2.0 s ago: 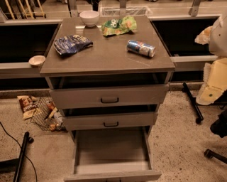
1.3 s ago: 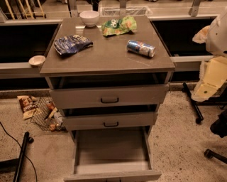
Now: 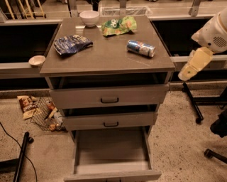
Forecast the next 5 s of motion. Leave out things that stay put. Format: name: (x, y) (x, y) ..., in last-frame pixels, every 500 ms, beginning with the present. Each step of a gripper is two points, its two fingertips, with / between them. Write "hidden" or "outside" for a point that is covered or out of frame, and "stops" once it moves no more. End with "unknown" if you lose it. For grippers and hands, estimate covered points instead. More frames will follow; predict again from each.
blue and silver drink can: (141, 48) (141, 48) (141, 48) (141, 48) (141, 48) (141, 48) (141, 48) (141, 48) (140, 48) (139, 46) (143, 39)
robot gripper with yellow fingers: (181, 78)/(182, 73) (169, 70)/(170, 65) (165, 67)/(166, 62) (159, 61)/(161, 55) (151, 54)/(155, 48) (145, 54)/(150, 46) (140, 54)/(145, 45) (138, 53)/(143, 44) (138, 52)/(143, 44) (138, 50)/(143, 42) (141, 45)/(146, 36)

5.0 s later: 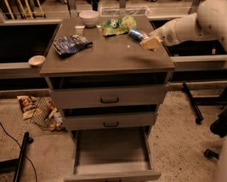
blue and silver drink can: (143, 39) (140, 42) (138, 42) (131, 54) (121, 76) (122, 80) (123, 91) (124, 107) (124, 112) (127, 123) (128, 135)
robot gripper with yellow fingers: (141, 45)/(146, 36) (139, 48)/(144, 38) (137, 49)/(142, 38) (131, 61)/(136, 49) (121, 83)/(127, 69) (122, 87)/(127, 73) (123, 98)/(127, 85) (125, 113)/(128, 100) (126, 118)/(128, 106) (128, 129)/(130, 117) (129, 141)/(131, 130)

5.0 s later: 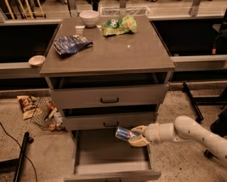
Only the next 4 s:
blue and silver drink can: (128, 135) (128, 140) (127, 144) (127, 148) (127, 151) (126, 152) (125, 153) (125, 158) (127, 163)
robot gripper with yellow fingers: (129, 141)/(131, 130) (129, 146)/(131, 136) (128, 150)/(131, 140) (128, 153)/(131, 144) (128, 156)/(131, 147) (127, 157)/(130, 148) (126, 158)/(129, 149) (125, 162)/(129, 148) (128, 166)/(133, 141)

